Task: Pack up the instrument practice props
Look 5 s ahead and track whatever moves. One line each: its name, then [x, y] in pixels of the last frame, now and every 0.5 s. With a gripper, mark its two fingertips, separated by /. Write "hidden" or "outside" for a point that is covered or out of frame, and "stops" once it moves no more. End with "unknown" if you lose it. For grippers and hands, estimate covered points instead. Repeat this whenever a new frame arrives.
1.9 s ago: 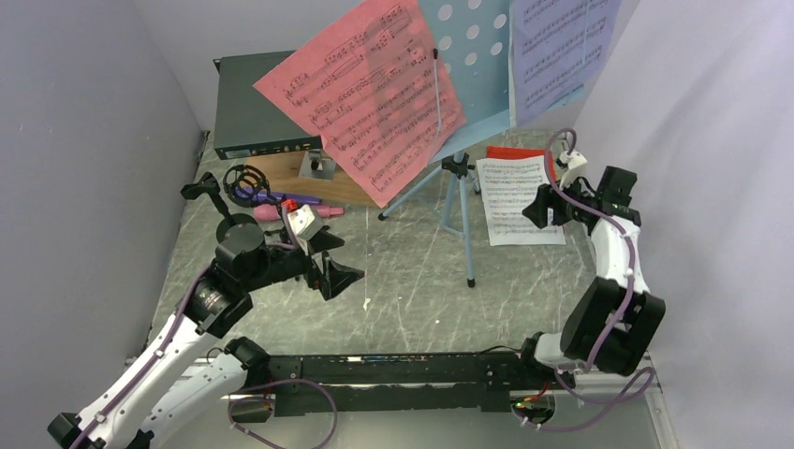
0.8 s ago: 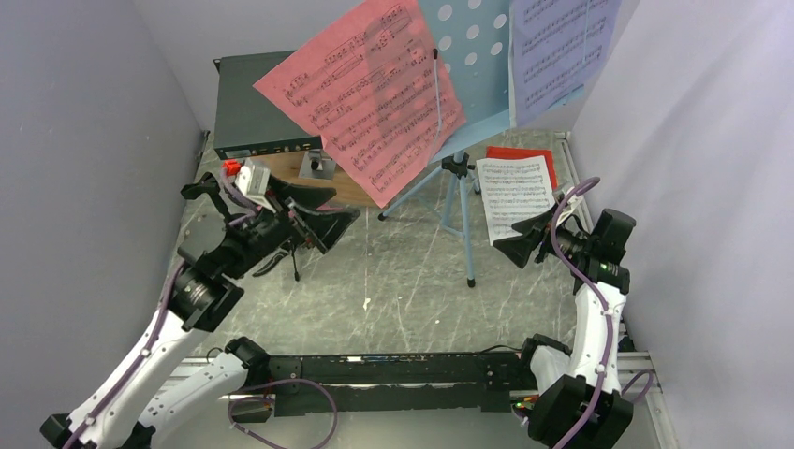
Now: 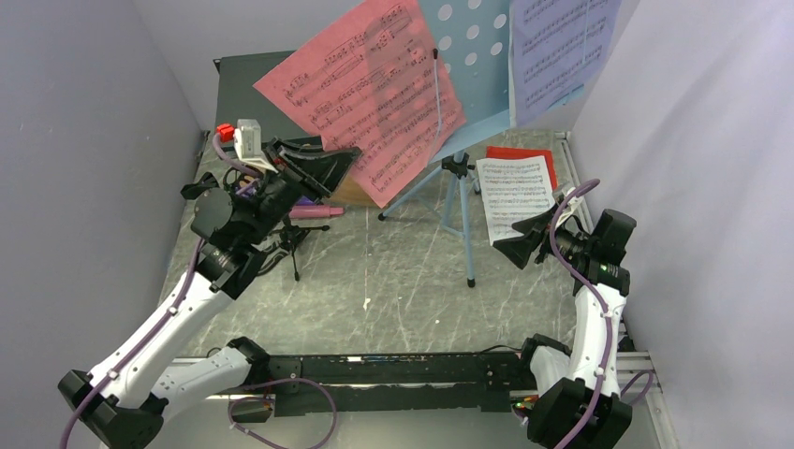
pink sheet music page: [367, 94] [336, 92] [337, 126] [362, 185] [386, 243] [418, 273] [440, 289] [447, 283] [438, 269] [430, 275] [422, 283]
robot's left gripper: [354, 144]/[358, 147] [343, 147]/[343, 147] [323, 170]/[323, 170] [327, 212]/[327, 212] [347, 250]/[347, 250] [379, 264]/[379, 264] [416, 292]/[416, 292] [419, 285]/[419, 285] [412, 284]/[412, 284] [414, 294]/[414, 294] [413, 299]/[413, 299]
robot's right gripper: [495, 241]/[513, 224] [495, 242]/[513, 224] [495, 242]/[513, 224] [495, 242]/[513, 224] [490, 251]/[505, 228] [478, 270]/[487, 239] [473, 275]/[478, 243] [474, 273]/[479, 241] [475, 268]/[480, 238] [468, 263]/[469, 238] [465, 261]/[466, 235]

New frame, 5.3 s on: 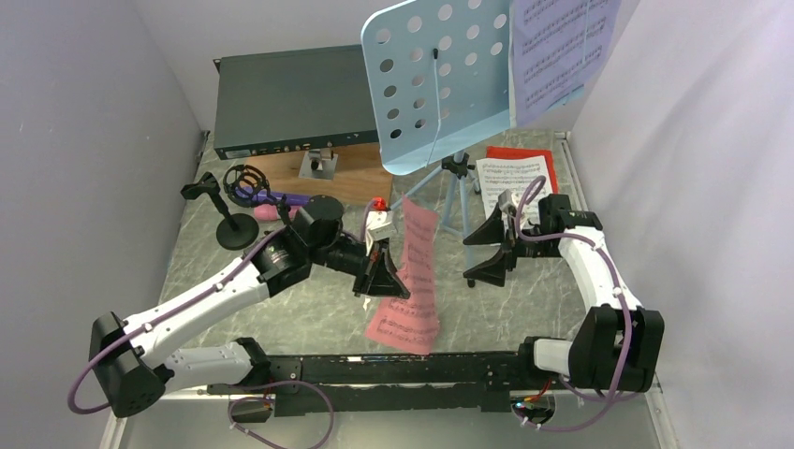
pink sheet music page: [412, 282] [409, 313] [418, 310] [423, 298] [443, 279] [492, 251] [532, 224] [537, 209] [526, 199] stops
robot's left gripper: [409, 295]/[409, 295] [409, 324]/[409, 324] [405, 326]/[405, 326] [401, 319]/[401, 319] [374, 278]/[384, 314] [348, 261]/[366, 298] stops
robot's right gripper: [464, 273]/[463, 242] [465, 281]/[463, 246] [463, 280]/[461, 252] [462, 269]/[462, 268] [475, 263]/[475, 262] [536, 232]/[536, 232] [572, 199]/[572, 198] [557, 176]/[557, 176] [546, 167]/[547, 167] [535, 180]/[543, 175] [536, 176]/[561, 168]

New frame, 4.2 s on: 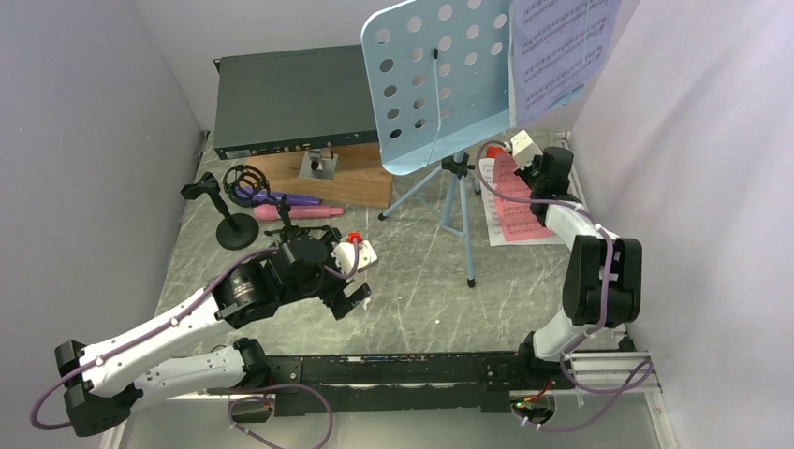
robot's left gripper: [345, 259]/[364, 295] [345, 257]/[364, 293] [345, 257]/[364, 292] [341, 251]/[362, 283] [339, 248]/[360, 279] [337, 246]/[360, 276] [337, 245]/[360, 273] stops
robot's right gripper: [541, 170]/[542, 170] [532, 180]/[552, 172] [534, 186]/[560, 176] [518, 219]/[544, 200] [513, 212]/[539, 186] [513, 178]/[538, 150] [516, 150]/[543, 127] [514, 123]/[545, 103] [508, 116]/[542, 97] [516, 111]/[541, 97] [510, 110]/[538, 95]

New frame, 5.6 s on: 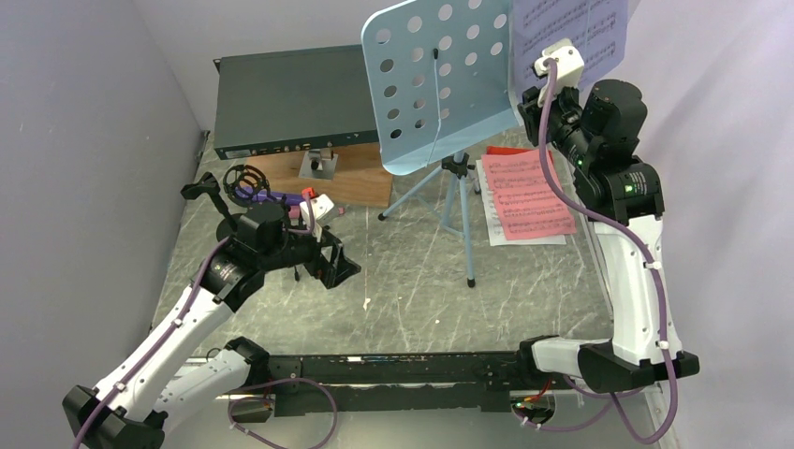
purple sheet music page: [566, 43] [560, 45] [546, 48] [538, 51] [534, 53] [533, 55] [532, 56] [527, 58] stops
white sheet music page: [560, 48] [555, 49] [542, 52] [535, 55] [529, 56] [521, 59] [515, 61] [513, 62] [511, 63] [515, 61] [519, 60]
robot's left gripper: [338, 241]/[359, 267] [338, 241]/[359, 267] [339, 240]/[360, 266] [340, 240]/[360, 267] [342, 243]/[361, 270] [345, 244]/[362, 272] [348, 246]/[363, 275] [368, 234]/[382, 262] [423, 206]/[441, 237] [449, 192]/[476, 217] [450, 193]/[479, 222]
robot's right gripper: [519, 105]/[528, 100] [520, 104]/[521, 104] [502, 119]/[503, 118] [497, 127]/[498, 126] [502, 130]/[502, 129] [501, 129]/[502, 129] [493, 140]/[493, 139] [491, 144]/[491, 143] [498, 145]/[498, 144] [503, 144]/[504, 142] [499, 160]/[514, 143]

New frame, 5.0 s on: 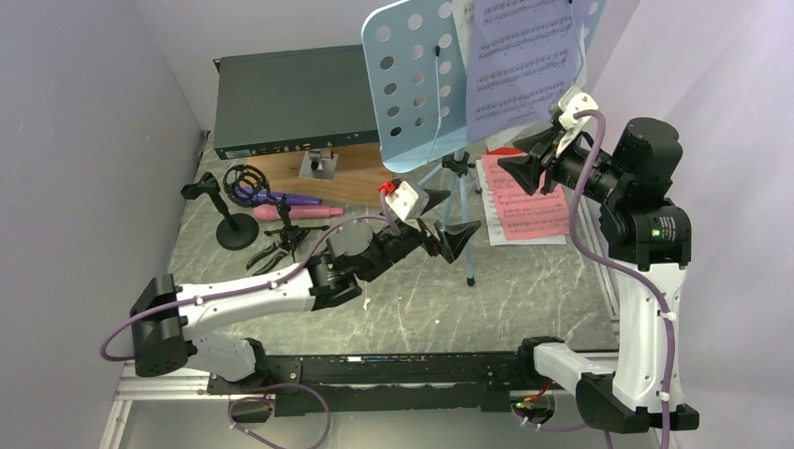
robot's left gripper: [450, 193]/[480, 222] [435, 199]/[464, 229] [450, 149]/[488, 172] [466, 134]/[511, 152] [456, 124]/[501, 130] [461, 120]/[505, 121] [459, 117]/[507, 121] [462, 113]/[510, 119] [464, 119]/[498, 121] [467, 120]/[486, 122] [477, 115]/[493, 117]
robot's right gripper: [499, 159]/[514, 143] [488, 199]/[503, 182] [474, 218]/[482, 201] [471, 225]/[478, 205] stops

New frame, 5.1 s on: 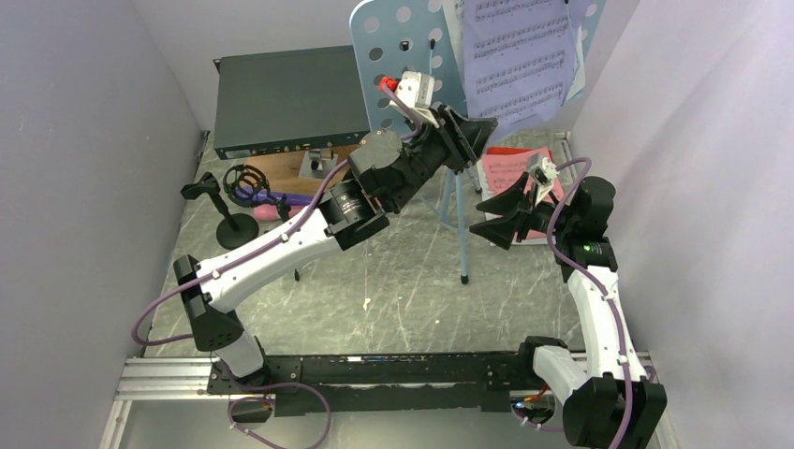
purple sheet music page: [519, 63] [526, 64] [525, 69] [524, 67] [522, 63] [505, 69] [444, 85] [447, 167] [439, 208] [428, 239] [417, 270]
robot's left gripper: [481, 117]/[495, 120] [492, 118]/[492, 118] [496, 128]/[496, 128] [494, 126]/[494, 126] [488, 122]/[488, 122] [469, 135]/[469, 135] [425, 170]/[425, 170] [409, 235]/[409, 235] [381, 292]/[381, 292] [366, 294]/[366, 294] [366, 290]/[366, 290]
robot's right gripper: [471, 226]/[477, 206] [471, 226]/[477, 206] [470, 226]/[477, 202] [478, 183]/[487, 165] [494, 151]/[497, 145] [501, 139]/[501, 139] [499, 142]/[502, 137] [481, 179]/[492, 165] [476, 240]/[487, 209] [469, 270]/[476, 233] [464, 278]/[468, 239]

